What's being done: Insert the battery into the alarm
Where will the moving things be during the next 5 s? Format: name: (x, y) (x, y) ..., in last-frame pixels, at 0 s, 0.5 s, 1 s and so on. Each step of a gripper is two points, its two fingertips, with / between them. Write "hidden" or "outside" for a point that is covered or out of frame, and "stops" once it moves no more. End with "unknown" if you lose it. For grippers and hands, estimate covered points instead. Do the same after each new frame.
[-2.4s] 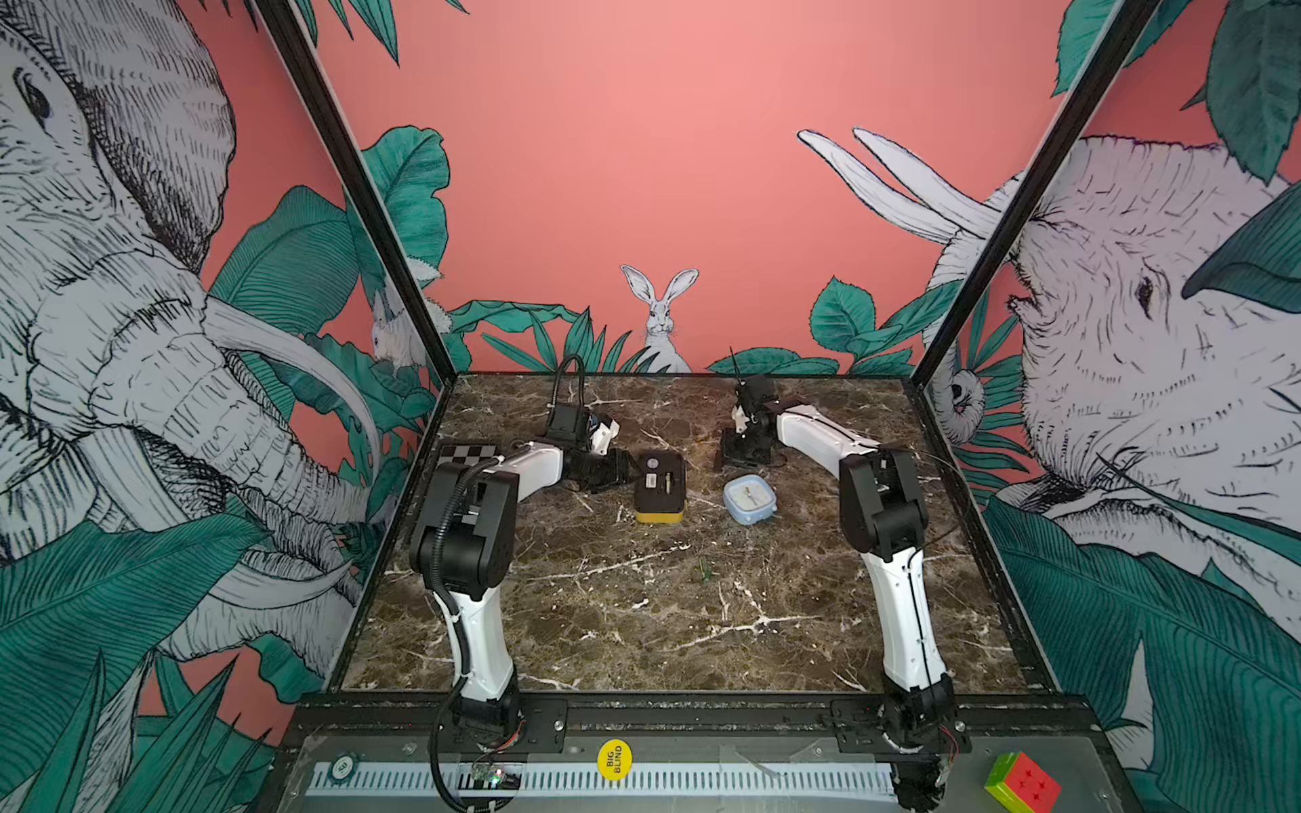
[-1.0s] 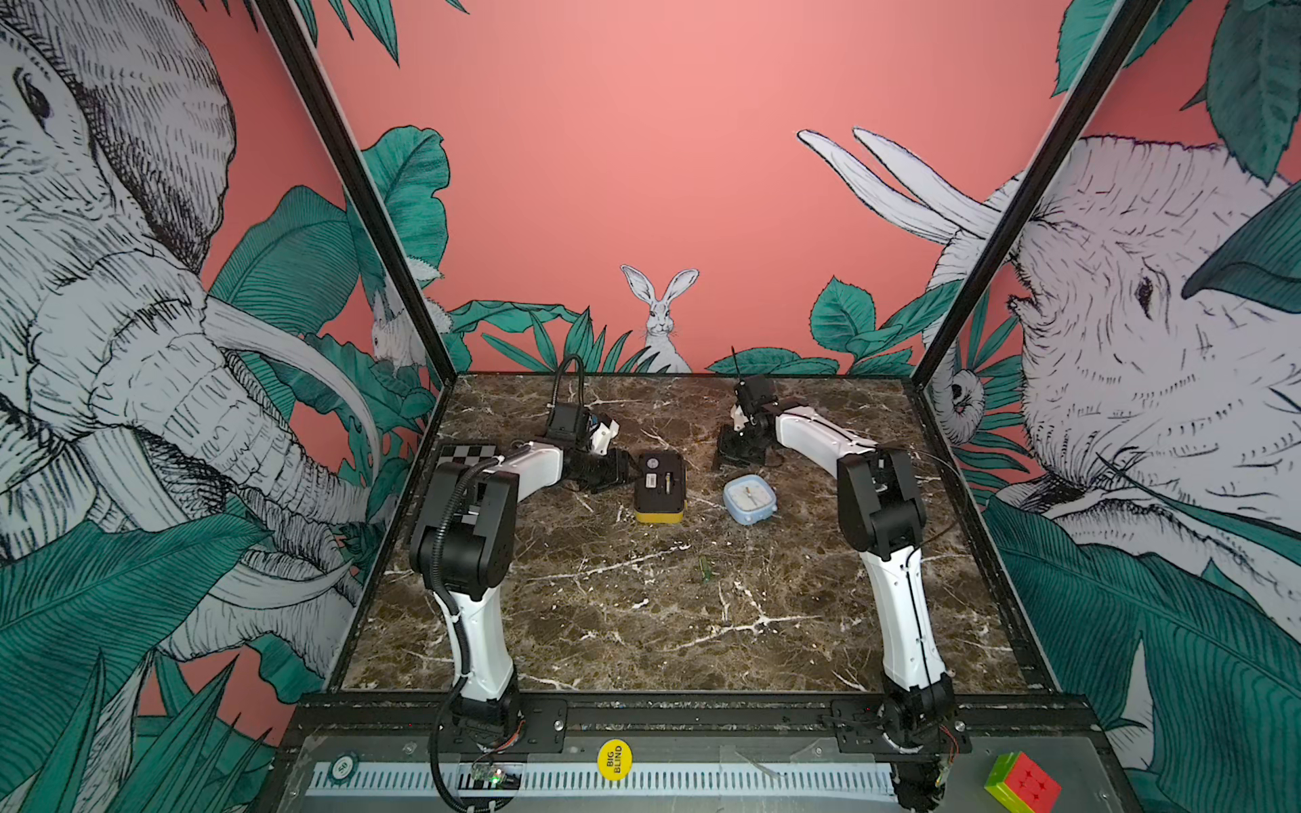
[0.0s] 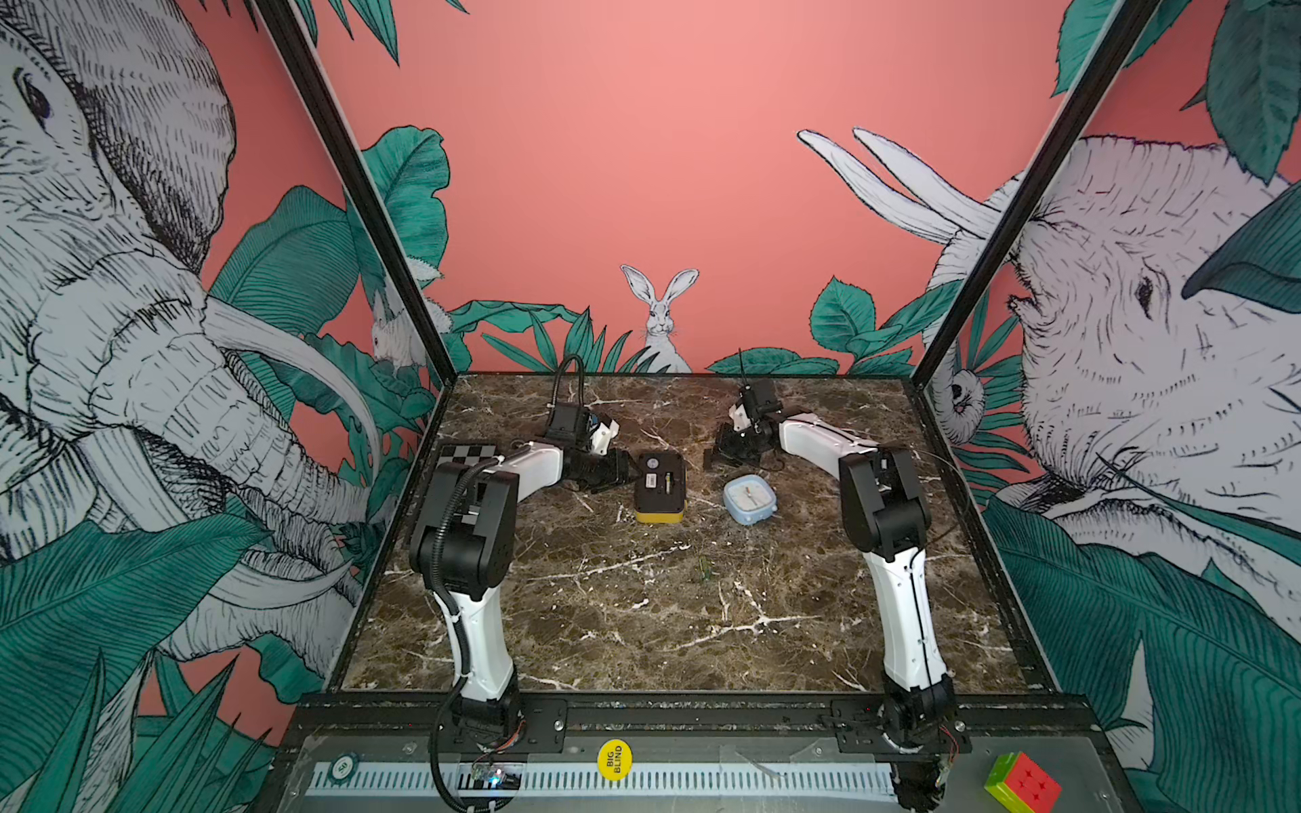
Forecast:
robot's right gripper: (711, 458)/(711, 458) (713, 457)/(713, 457) (714, 443)/(714, 443) (689, 458)/(689, 459) (679, 469)/(679, 470) stops

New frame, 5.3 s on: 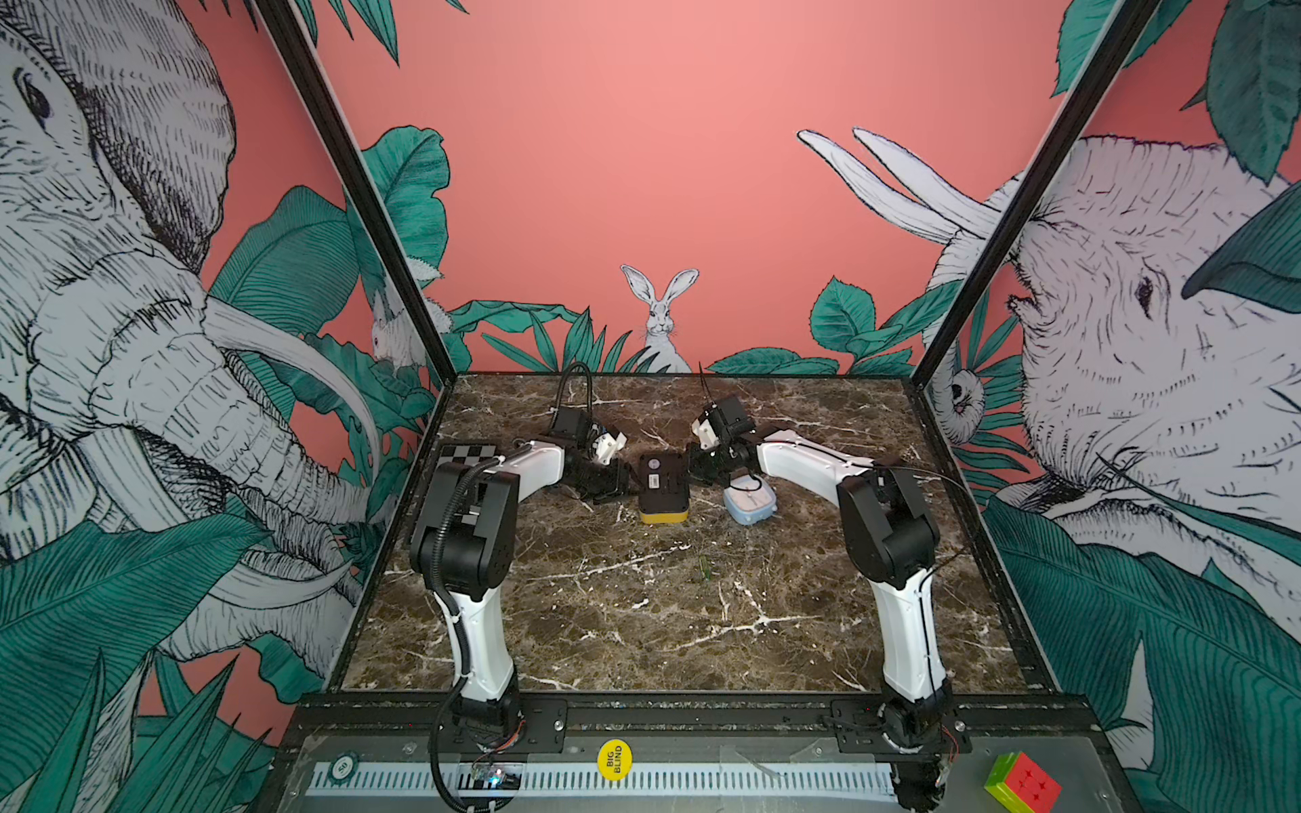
robot's left gripper: (631, 496)/(646, 491) (631, 496)/(646, 491) (631, 496)/(646, 491) (631, 496)/(646, 491) (629, 495)/(644, 491) (627, 496)/(643, 491) (627, 487)/(643, 482) (626, 486)/(642, 481) (626, 480)/(643, 476) (628, 471)/(647, 465) (625, 478)/(653, 465)

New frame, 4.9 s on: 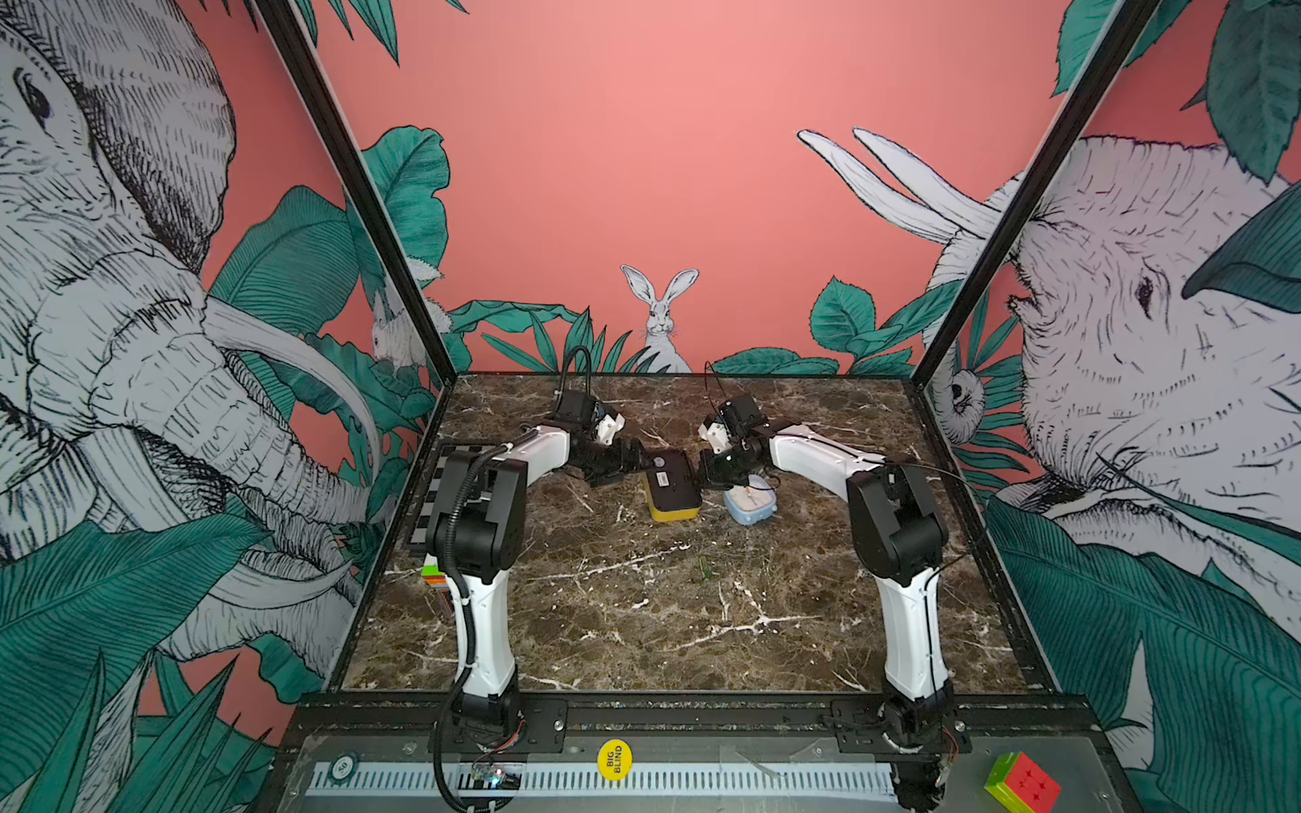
yellow alarm clock with black back: (673, 484) (673, 482) (671, 478) (668, 479) (655, 478) (649, 478) (647, 475) (643, 466) (648, 440) (638, 449) (626, 465)
robot's left gripper: (624, 477)/(653, 465) (635, 471)/(655, 457) (648, 461)/(658, 452) (645, 462)/(654, 452) (629, 460)/(640, 450) (624, 463)/(637, 453) (623, 465)/(636, 454) (602, 463)/(634, 438) (563, 429)/(604, 413) (559, 456)/(598, 445) (558, 462)/(595, 450)
robot's right gripper: (694, 485)/(697, 485) (695, 484)/(697, 484) (693, 481)/(695, 481) (689, 477)/(709, 480) (663, 499)/(690, 474) (642, 534)/(662, 494) (648, 509)/(659, 491) (644, 500)/(656, 485) (650, 452)/(663, 446) (637, 468)/(646, 470) (639, 456)/(647, 464)

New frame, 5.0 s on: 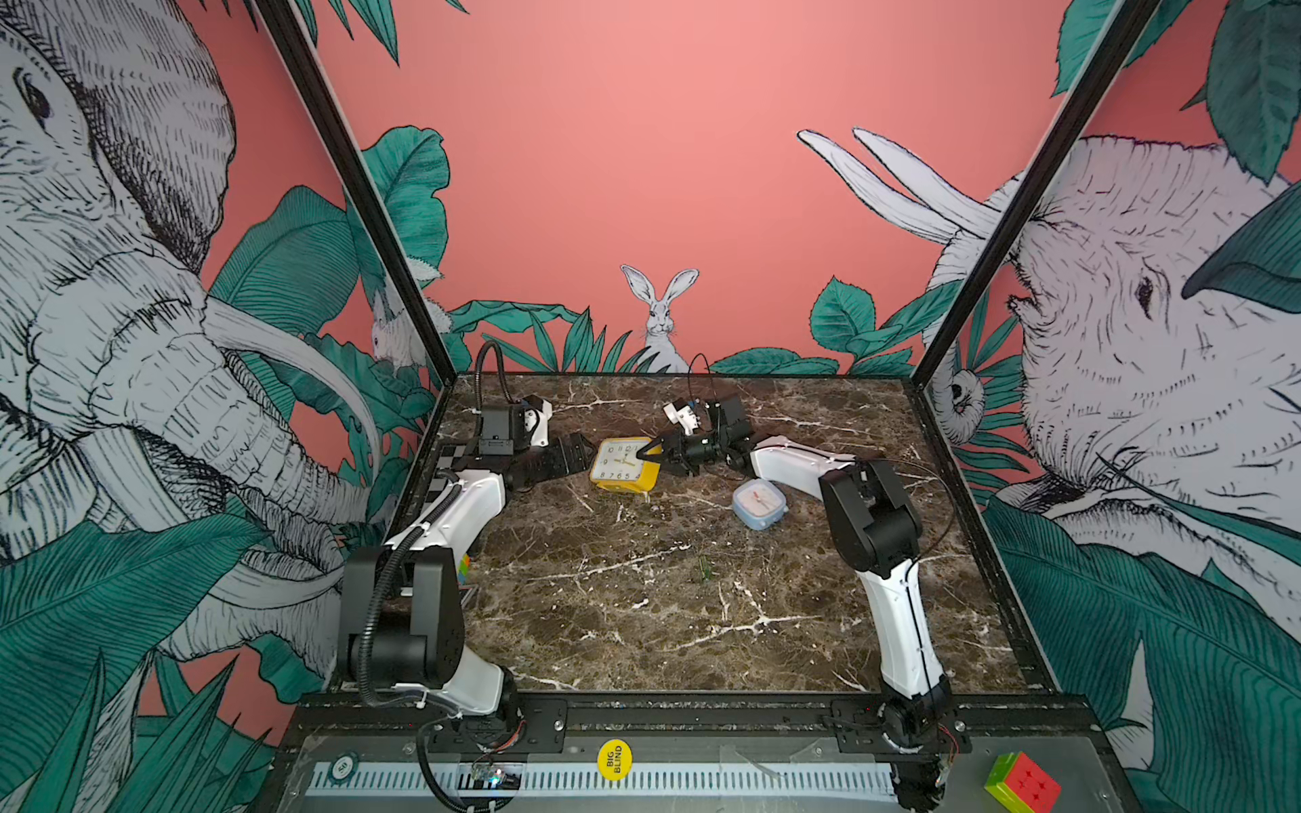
robot's left gripper: (558, 462)/(595, 450) (561, 472)/(596, 457) (562, 471)/(597, 456) (585, 454)/(620, 444) (605, 454)/(638, 445) stops
robot's right gripper: (639, 456)/(647, 464) (645, 459)/(657, 474) (666, 449)/(688, 465) (741, 443)/(766, 462) (764, 505)/(785, 530) (757, 487)/(768, 507) (755, 488)/(761, 501) (759, 477)/(768, 487) (754, 469)/(770, 470) (748, 474)/(763, 465) (727, 487)/(738, 475)

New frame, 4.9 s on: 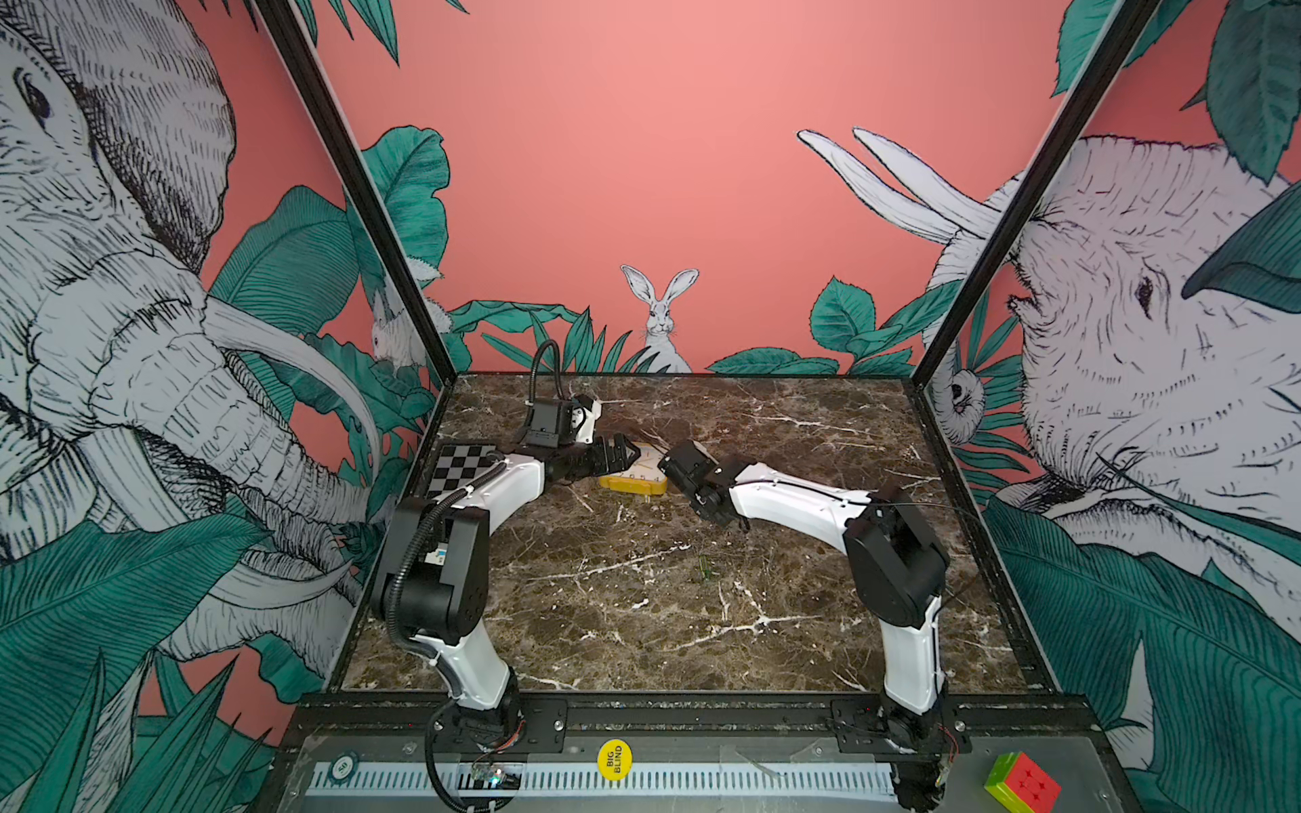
robot's left gripper: (605, 461)/(639, 453) (603, 464)/(638, 456) (602, 465)/(637, 457) (635, 435)/(669, 435) (698, 447)/(725, 452) (716, 460)/(742, 466) (726, 466)/(751, 473) (731, 469)/(753, 475) (733, 475)/(752, 480) (724, 487)/(742, 493) (710, 499)/(730, 504)
robot's right gripper: (731, 485)/(743, 473) (709, 496)/(725, 478) (704, 527)/(728, 497) (726, 511)/(766, 493) (731, 537)/(773, 532) (750, 529)/(792, 532) (744, 530)/(783, 530) (727, 527)/(765, 525) (742, 527)/(784, 524) (756, 523)/(799, 521) (755, 497)/(795, 491)

